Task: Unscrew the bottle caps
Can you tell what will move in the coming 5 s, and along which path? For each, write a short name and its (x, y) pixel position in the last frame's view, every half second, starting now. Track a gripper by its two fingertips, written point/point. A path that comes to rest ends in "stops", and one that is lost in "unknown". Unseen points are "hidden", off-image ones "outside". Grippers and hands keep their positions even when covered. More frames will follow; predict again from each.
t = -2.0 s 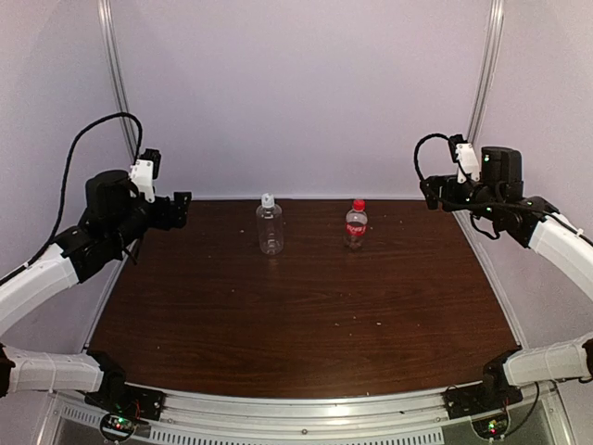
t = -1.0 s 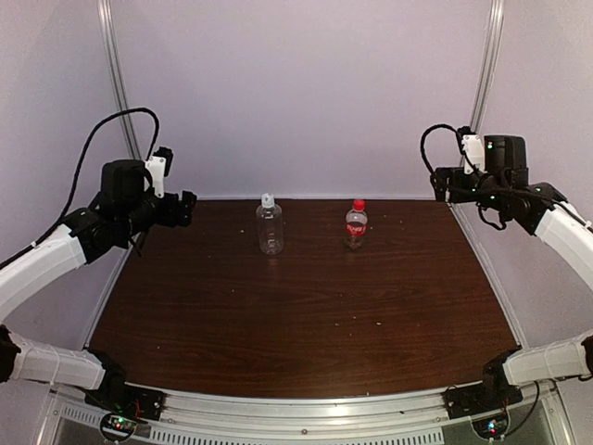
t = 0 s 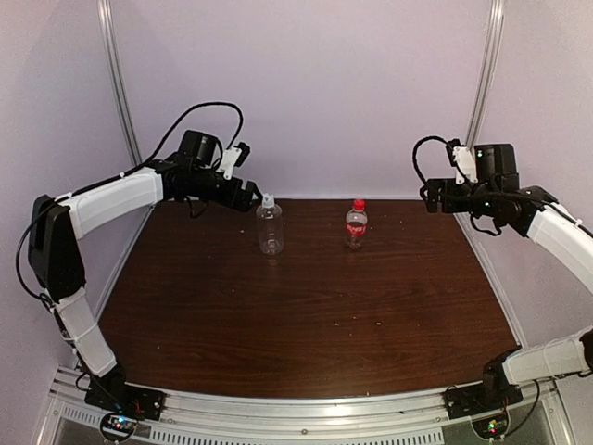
clear plastic bottle: (270, 228) (270, 228) (270, 228) (272, 227) (289, 229) (299, 252) (312, 270) (315, 277) (313, 280) (311, 284) (312, 287)
white bottle cap: (268, 200) (268, 200) (268, 200) (266, 197) (274, 193) (276, 211) (287, 226) (287, 232) (284, 237) (283, 241) (289, 241)
robot's left gripper: (236, 191)/(262, 200) (254, 195)/(275, 202) (265, 198)/(277, 202) (269, 198)/(277, 200) (286, 188)/(293, 193) (284, 215)/(289, 221) (296, 220)/(299, 226) (297, 234)/(300, 241) (292, 236)/(295, 243) (289, 234)/(295, 245) (284, 212)/(288, 238)
robot's right gripper: (421, 191)/(455, 190) (419, 195)/(452, 194) (417, 199)/(450, 197) (416, 199)/(448, 197) (391, 202)/(417, 195) (347, 239)/(358, 217) (310, 277)/(316, 248) (303, 283)/(306, 255) (298, 287)/(299, 261) (296, 288)/(296, 271) (299, 288)/(296, 273)

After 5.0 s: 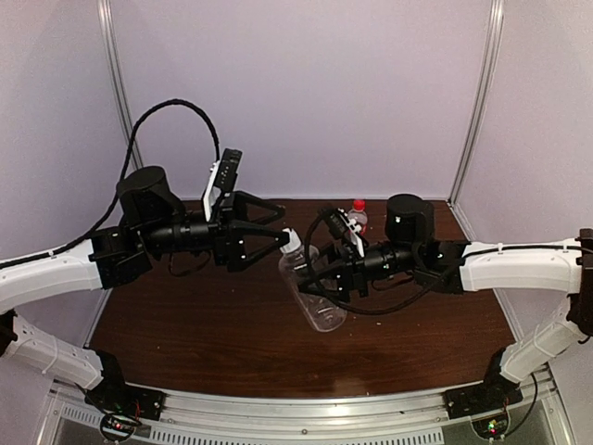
clear plastic bottle: (312, 287) (317, 292) (316, 287) (313, 268) (313, 265) (312, 280) (313, 290) (313, 285) (312, 269) (315, 267) (317, 271)
white bottle cap: (289, 241) (294, 243) (293, 235) (290, 220) (288, 220) (286, 237) (288, 245) (288, 239) (286, 225) stops
robot's left gripper: (284, 212)/(288, 238) (298, 223)/(294, 247) (304, 233)/(301, 244) (294, 216)/(300, 220) (284, 211)/(298, 213) (266, 199)/(277, 223) (296, 220)/(292, 247) (301, 234)/(297, 248) (291, 212)/(297, 218) (289, 206)/(302, 209) (273, 193)/(287, 210)
robot's right gripper: (299, 288)/(296, 273) (308, 292)/(298, 278) (307, 288)/(297, 273) (298, 266)/(302, 250) (296, 262)/(305, 246) (298, 284)/(297, 266) (306, 296)/(294, 279) (307, 295)/(294, 278) (297, 268)/(300, 250) (298, 257)/(307, 241) (301, 275)/(303, 257)

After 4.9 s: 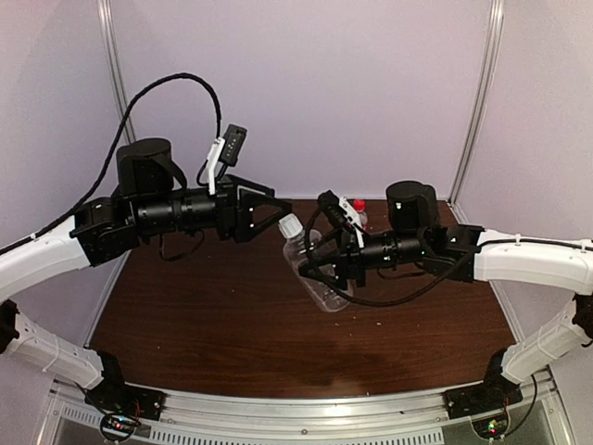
clear plastic bottle: (317, 270) (315, 282) (313, 290) (311, 286) (312, 265) (317, 259) (320, 275) (319, 290) (319, 289) (317, 275) (319, 250)
white bottle cap: (290, 225) (288, 237) (287, 244) (286, 237) (286, 218) (289, 216) (293, 231) (292, 246) (293, 243) (293, 227) (292, 206)
robot's left gripper: (274, 194)/(290, 208) (278, 204)/(274, 231) (299, 221)/(285, 246) (296, 233)/(289, 244) (290, 211)/(295, 216) (290, 208)/(306, 211) (274, 198)/(285, 223) (290, 217)/(282, 257) (300, 235)/(293, 256) (298, 221)/(298, 231) (297, 202)/(306, 204)
robot's right gripper: (300, 271)/(305, 253) (307, 292)/(298, 273) (305, 294)/(291, 279) (304, 291)/(291, 276) (296, 262)/(300, 245) (299, 257)/(309, 241) (306, 280)/(305, 261) (312, 295)/(299, 279) (314, 295)/(299, 279) (304, 277)/(298, 260) (302, 247)/(312, 232)

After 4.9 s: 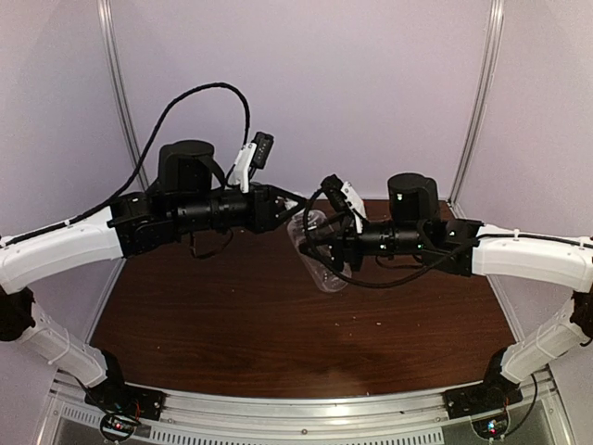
clear plastic bottle: (319, 249) (321, 258) (322, 266) (321, 287) (321, 290) (319, 286) (316, 259) (319, 255) (319, 268) (320, 276) (319, 277)
white bottle cap: (292, 205) (295, 213) (298, 221) (296, 243) (296, 244) (294, 238) (290, 213) (292, 210) (293, 220) (296, 225) (296, 227)
robot's left gripper: (296, 202)/(305, 204) (296, 204)/(314, 209) (280, 201)/(294, 228) (300, 217)/(293, 247) (307, 227)/(297, 250) (306, 233)/(301, 246) (295, 205)/(302, 209) (294, 206)/(311, 212) (285, 200)/(294, 223) (297, 215)/(287, 246) (308, 219)/(296, 242)
robot's right gripper: (301, 248)/(310, 232) (303, 251)/(312, 236) (308, 269)/(309, 250) (314, 295)/(301, 278) (316, 295)/(300, 279) (312, 292)/(299, 275) (300, 257)/(305, 241) (301, 255)/(307, 240) (306, 271)/(302, 253) (314, 278)/(300, 262) (315, 280)/(300, 264)

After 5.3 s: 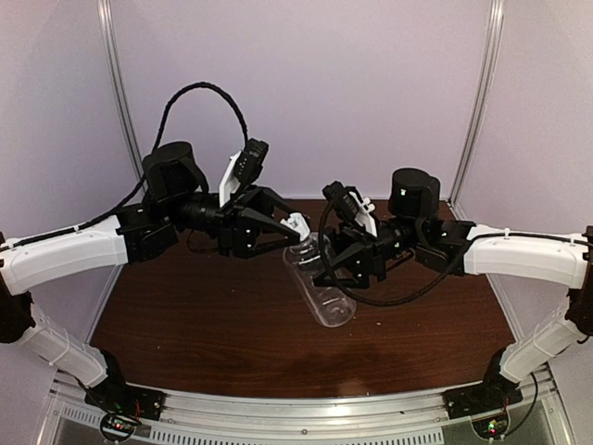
clear plastic bottle: (319, 278) (316, 267) (317, 254) (321, 245) (332, 239) (340, 243) (344, 253) (338, 267) (327, 280) stops
white bottle cap: (296, 227) (292, 216) (287, 203) (284, 197) (282, 289) (283, 261) (284, 234) stops
robot's left gripper: (308, 222)/(298, 238) (302, 215)/(300, 224) (290, 198)/(296, 201) (288, 195)/(295, 197) (256, 209)/(268, 212) (242, 254)/(261, 262) (257, 256)/(278, 268) (279, 236)/(293, 257) (306, 232)/(312, 250) (311, 242)/(314, 254) (313, 246)/(315, 253)
robot's right gripper: (314, 280)/(299, 265) (306, 272)/(299, 256) (303, 250)/(308, 235) (306, 245)/(312, 230) (315, 238)/(325, 224) (322, 242)/(333, 229) (330, 245)/(343, 233) (318, 275)/(324, 260) (314, 284)/(315, 267) stops

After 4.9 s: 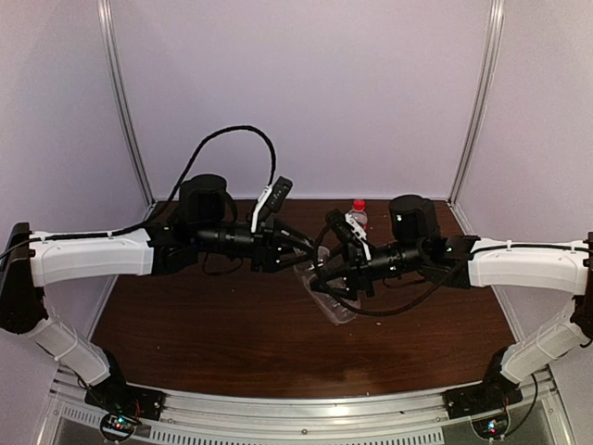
clear plastic bottle: (326, 282) (326, 281) (321, 277) (282, 265) (258, 246) (252, 235) stops
robot's left gripper: (313, 245)/(315, 255) (313, 245)/(314, 252) (308, 241)/(311, 248) (278, 238)/(284, 244) (238, 218)/(247, 220) (248, 209)/(257, 211) (246, 207)/(262, 211) (233, 194)/(257, 200) (200, 210)/(227, 214) (190, 232)/(212, 236) (187, 241)/(208, 246)
robot's right gripper: (312, 286)/(313, 270) (311, 285)/(314, 268) (308, 285)/(316, 257) (316, 275)/(335, 250) (328, 257)/(356, 238) (334, 254)/(363, 236) (336, 252)/(366, 234) (333, 254)/(365, 238) (337, 216)/(370, 207) (337, 203)/(367, 197) (347, 205)/(368, 201)

